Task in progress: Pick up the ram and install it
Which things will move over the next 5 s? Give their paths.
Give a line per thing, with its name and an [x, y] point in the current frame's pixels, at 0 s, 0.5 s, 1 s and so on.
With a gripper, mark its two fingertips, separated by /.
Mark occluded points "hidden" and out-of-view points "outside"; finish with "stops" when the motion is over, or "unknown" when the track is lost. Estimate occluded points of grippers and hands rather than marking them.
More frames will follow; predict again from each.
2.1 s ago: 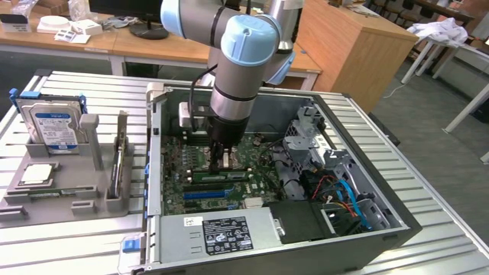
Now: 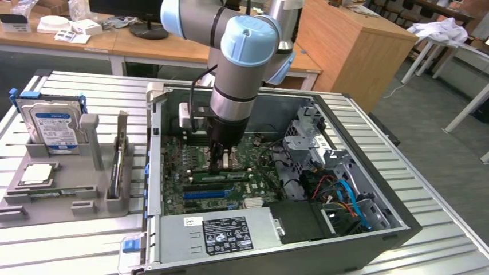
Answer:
black robot gripper: [213, 174]/[213, 171] [214, 173]/[214, 170] [214, 171]/[214, 168] [215, 170]/[215, 167] [215, 167]/[215, 164] [216, 165]/[216, 162] [216, 162]/[216, 159] [217, 161]/[217, 158] [217, 160]/[217, 157] [220, 160]/[220, 157] [222, 160]/[222, 157]

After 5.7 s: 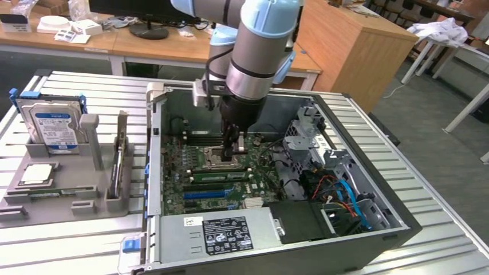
black robot gripper: [226, 160]/[226, 157] [227, 160]/[227, 157] [228, 160]/[228, 157] [228, 160]/[228, 157] [228, 159]/[228, 156] [229, 158]/[229, 155] [229, 156]/[229, 153] [230, 155]/[230, 152] [231, 153]/[231, 150] stops

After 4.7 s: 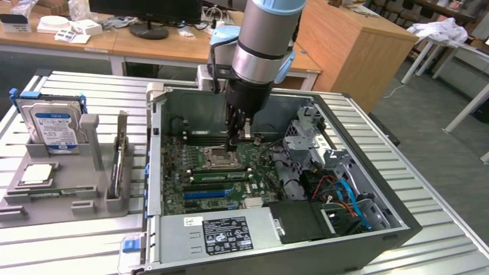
black robot gripper: [231, 151]/[231, 148] [232, 150]/[232, 147] [232, 148]/[232, 145] [232, 147]/[232, 144] [233, 145]/[233, 142] [233, 143]/[233, 140] stops

